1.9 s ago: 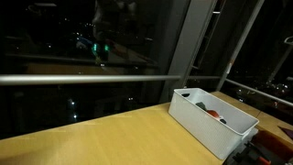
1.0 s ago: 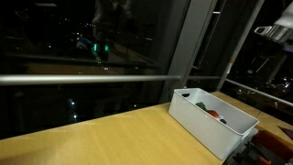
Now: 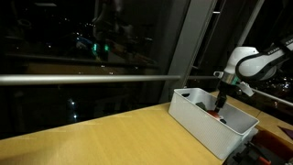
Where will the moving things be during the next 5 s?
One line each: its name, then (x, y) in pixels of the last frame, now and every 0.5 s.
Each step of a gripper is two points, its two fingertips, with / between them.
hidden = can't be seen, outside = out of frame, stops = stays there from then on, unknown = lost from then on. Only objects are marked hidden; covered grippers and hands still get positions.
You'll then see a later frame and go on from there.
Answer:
red plush radish with green leaves: (210, 114) (210, 114) (208, 111) (206, 108) (204, 104) (199, 88) (182, 83) (166, 100) (168, 147) (169, 143) (169, 143)
gripper: (217, 105)/(216, 112) (209, 108)/(208, 114) (219, 116)/(217, 120) (218, 121)/(217, 122) (210, 110)/(210, 111) (212, 87)/(212, 88) (199, 75)/(200, 76) (183, 83)/(184, 86) (187, 83)/(192, 89) (201, 89)/(206, 98) (206, 101)/(210, 110)

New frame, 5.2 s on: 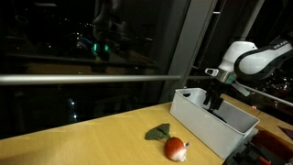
brown plush moose: hidden hidden hidden (211, 107) (219, 98) (218, 84) (208, 92) (193, 123) (185, 137) stops
gripper: (205, 105)/(209, 113) (201, 108)/(204, 115) (201, 111)/(202, 113) (210, 102)/(210, 102) (219, 80)/(219, 80) (220, 56)/(221, 57) (206, 67)/(207, 68) (202, 73)/(207, 79) (213, 74)/(220, 83) (207, 89)/(211, 98) (203, 103)/(206, 113)

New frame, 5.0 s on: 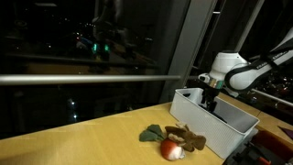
dark blue cloth: (212, 118) (212, 118) (212, 119) (213, 115) (215, 100) (202, 94) (189, 89) (176, 99) (171, 117) (159, 141) (156, 142)
gripper: (203, 103)/(206, 113) (202, 113)/(205, 123) (202, 118)/(203, 122) (209, 110)/(209, 111) (218, 82)/(219, 84) (222, 48)/(223, 50) (201, 34)/(202, 35) (181, 62)/(182, 64) (182, 76)/(183, 77) (187, 76)/(192, 81) (206, 80)/(212, 87)

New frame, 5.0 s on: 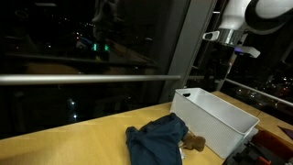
white towel: hidden hidden hidden hidden hidden hidden hidden hidden (222, 129) (219, 106) (215, 85)
gripper: (206, 80)/(212, 87) (220, 97)/(224, 104) (221, 110)/(225, 118) (221, 120)/(225, 128) (220, 130)/(224, 138) (219, 132)/(222, 140) (219, 134)/(221, 140) (221, 137)/(222, 139) (218, 132)/(218, 132) (220, 107)/(220, 107) (222, 76)/(222, 76)

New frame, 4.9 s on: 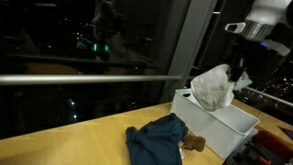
white towel: (217, 87) (198, 73) (174, 93) (161, 130) (160, 130) (160, 131) (160, 131) (160, 129) (168, 115) (187, 96) (210, 83)
gripper: (223, 80)/(223, 80) (207, 59)/(207, 59) (183, 77)/(183, 78) (181, 93)/(185, 98) (181, 90)/(189, 98) (176, 102)/(186, 112) (169, 117)/(179, 128) (169, 121)/(173, 126) (175, 106)/(176, 108) (197, 70)/(198, 70) (232, 46)/(233, 46)

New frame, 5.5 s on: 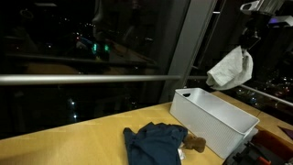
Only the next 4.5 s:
gripper: (237, 56)/(238, 57) (231, 72)/(234, 74) (228, 67)/(235, 70) (205, 75)/(216, 82) (187, 94)/(200, 107) (169, 107)/(183, 122) (158, 117)/(171, 133) (157, 128)/(171, 144) (160, 133)/(167, 142) (164, 129)/(165, 131)

